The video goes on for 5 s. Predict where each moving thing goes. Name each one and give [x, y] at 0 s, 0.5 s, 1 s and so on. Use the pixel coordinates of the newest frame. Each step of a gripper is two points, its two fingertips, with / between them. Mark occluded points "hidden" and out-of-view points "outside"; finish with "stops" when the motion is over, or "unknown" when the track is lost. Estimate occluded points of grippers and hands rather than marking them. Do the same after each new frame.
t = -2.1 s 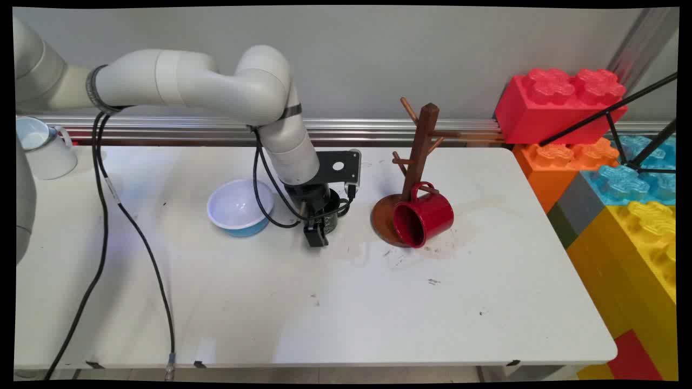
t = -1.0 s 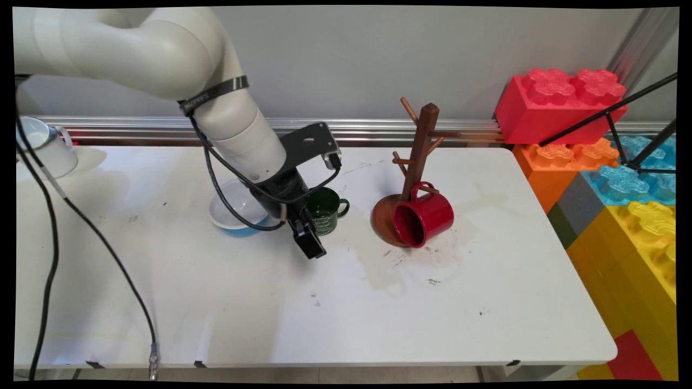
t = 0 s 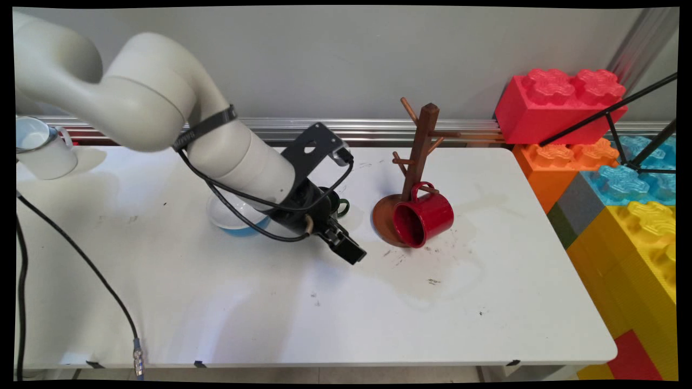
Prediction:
black robot gripper: [359, 261]/[351, 226] [372, 266]/[363, 229] [384, 270]/[374, 232] [399, 265]/[387, 229] [414, 255]/[401, 220] [427, 248]/[412, 215] [435, 246]/[419, 214] [440, 245]/[421, 213] [445, 242]/[424, 212] [449, 238]/[424, 212] [451, 232]/[423, 212]

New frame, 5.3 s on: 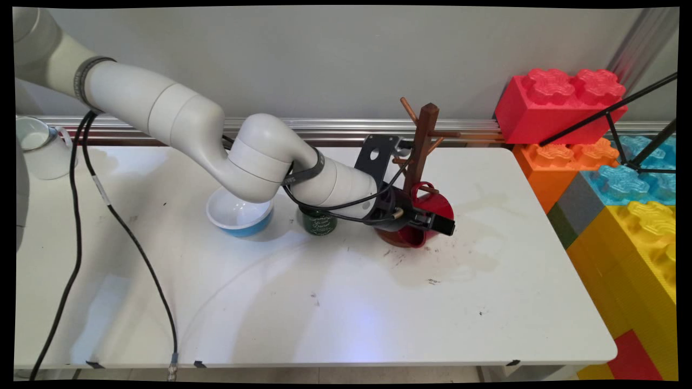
red mug: [424, 218] [424, 218] [424, 218] [424, 218] [425, 218] [425, 218] [425, 218] [433, 217] [449, 220] [452, 225] [437, 228]
black robot gripper: [452, 229]/[423, 212] [453, 227]/[422, 213] [454, 228]/[421, 214] [451, 226]/[420, 215] [440, 226]/[425, 219] [434, 227]/[426, 223] [434, 227]/[426, 222] [442, 226]/[434, 222] [458, 230]/[450, 226] [461, 235]/[453, 231] [446, 240]/[438, 236]

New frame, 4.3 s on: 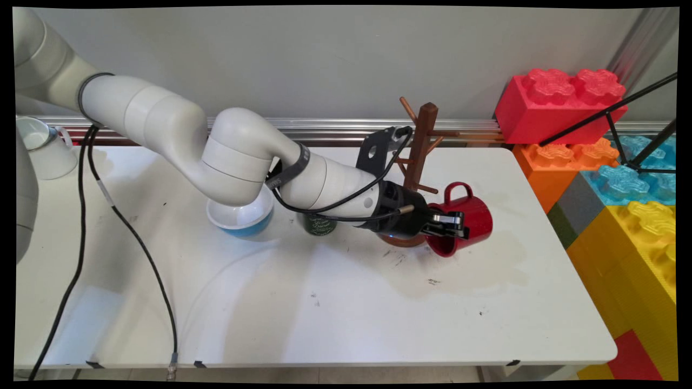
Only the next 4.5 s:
red mug: [458, 224] [444, 227] [429, 230] [417, 241] [416, 257] [389, 266] [360, 272] [329, 278] [319, 283] [309, 287]
black robot gripper: [468, 233]/[460, 229] [453, 238]/[445, 234] [438, 242]/[430, 239] [425, 255]/[418, 252] [426, 271]/[418, 269] [403, 279]/[394, 277] [375, 285]/[367, 283] [344, 293]/[336, 290] [334, 298]/[326, 294] [324, 303]/[317, 298]

